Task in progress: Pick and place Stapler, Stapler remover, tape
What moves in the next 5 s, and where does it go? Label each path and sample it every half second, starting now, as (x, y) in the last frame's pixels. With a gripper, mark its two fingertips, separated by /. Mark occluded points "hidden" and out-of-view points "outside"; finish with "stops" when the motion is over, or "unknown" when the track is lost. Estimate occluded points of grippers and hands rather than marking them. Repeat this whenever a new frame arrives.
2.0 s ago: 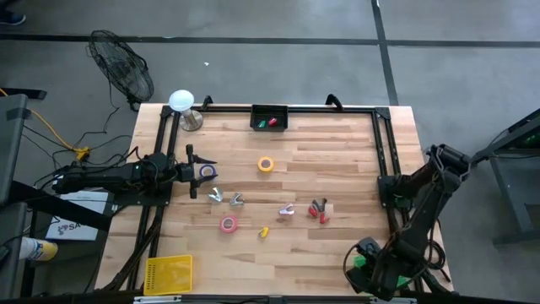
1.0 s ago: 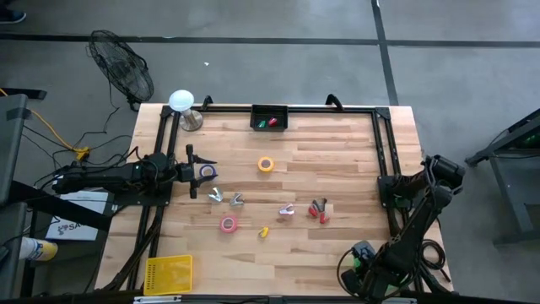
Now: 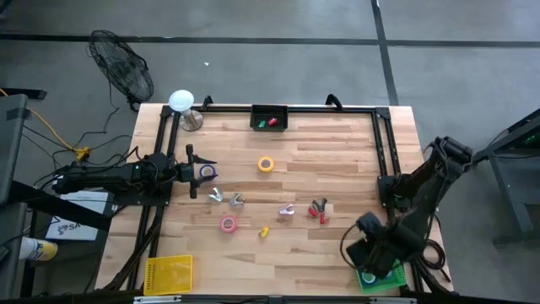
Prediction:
robot's right gripper: (362, 245)/(370, 241) (339, 209)/(345, 202) (303, 171)/(305, 164) (287, 166)/(287, 155) (274, 165)/(272, 154) (269, 172)/(266, 161) (269, 176)/(266, 166) (271, 170)/(270, 167) (293, 173)/(293, 172) (304, 195)/(304, 194) (324, 236)/(325, 235)

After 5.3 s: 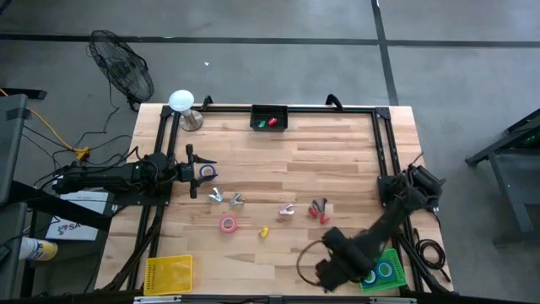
robot's right gripper: (344, 256)/(346, 255) (367, 273)/(369, 273) (377, 270)/(379, 269) (376, 269)/(378, 268) (380, 275)/(381, 274) (382, 276)/(384, 275) (382, 277)/(387, 274) (379, 260)/(385, 257) (338, 213)/(345, 210) (329, 215)/(336, 208) (318, 225)/(314, 212)

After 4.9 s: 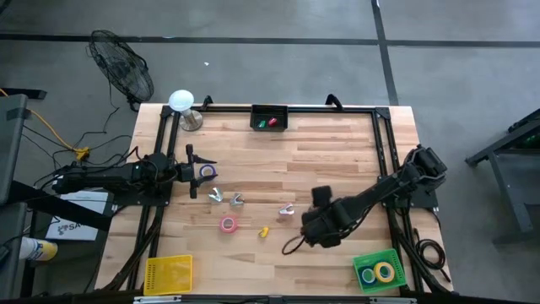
robot's right gripper: (320, 221)/(317, 208) (330, 228)/(321, 217) (330, 226)/(319, 217) (329, 223)/(318, 216) (330, 225)/(319, 218) (333, 219)/(322, 212) (331, 217)/(325, 213) (326, 217)/(323, 214) (298, 195)/(297, 191) (276, 135)/(276, 131) (273, 107)/(275, 104)

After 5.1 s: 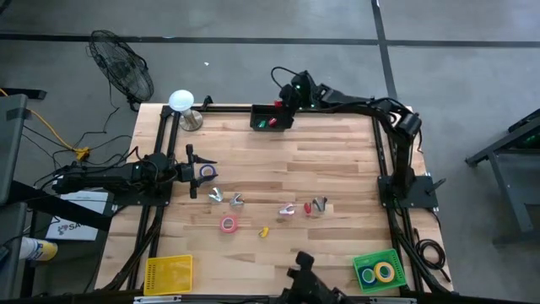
small red stapler: (278, 104) (279, 109) (276, 110) (276, 113) (278, 117) stops
robot's right gripper: (276, 108)/(277, 104) (279, 115)/(280, 112) (274, 116)/(276, 113) (275, 115)/(277, 110) (276, 112)/(280, 105) (294, 129)/(299, 121) (320, 172)/(328, 165) (327, 211)/(336, 206) (322, 218)/(329, 213) (318, 210)/(326, 205) (316, 206)/(323, 200)

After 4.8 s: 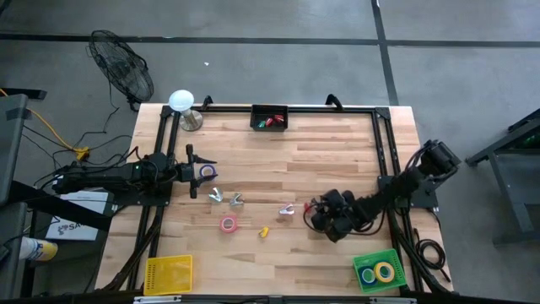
dark grey staple remover: (320, 204) (318, 203) (314, 200) (308, 196) (292, 188) (272, 188) (247, 183) (241, 175) stops
robot's left gripper: (217, 164)/(218, 175) (217, 164)/(218, 175) (217, 164)/(218, 175) (215, 160)/(217, 171) (215, 160)/(217, 171) (216, 164)/(216, 176) (224, 169)/(224, 181) (237, 168)/(236, 179) (247, 169)/(244, 180) stops
robot's right gripper: (316, 206)/(323, 201) (317, 203)/(321, 199) (318, 204)/(320, 201) (309, 199)/(310, 195) (296, 189)/(297, 185) (275, 186)/(276, 182) (250, 183)/(251, 179) (245, 177)/(246, 172) stops

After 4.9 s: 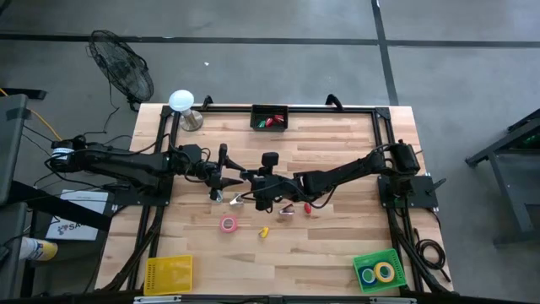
dark grey staple remover: (244, 175) (245, 175) (245, 179) (233, 198) (203, 215) (178, 243) hidden hidden hidden hidden hidden
yellow plastic basket: (168, 275) (168, 275) (168, 275) (168, 275) (168, 275) (168, 275) (168, 275) (168, 275) (177, 252) stops
robot's left gripper: (246, 171)/(244, 182) (245, 174)/(244, 179) (245, 174)/(244, 178) (224, 193)/(222, 197) (202, 212)/(198, 216) (179, 240)/(175, 244) (165, 265)/(160, 270) (167, 259)/(164, 263) (182, 249)/(179, 254) (175, 254)/(172, 258) (171, 268)/(168, 273)
robot's right gripper: (247, 176)/(248, 171) (247, 176)/(248, 172) (251, 175)/(254, 165) (265, 186)/(268, 176) (266, 189)/(270, 179) (266, 191)/(269, 180) (267, 191)/(270, 180) (280, 190)/(284, 181) (288, 185)/(293, 176) stops

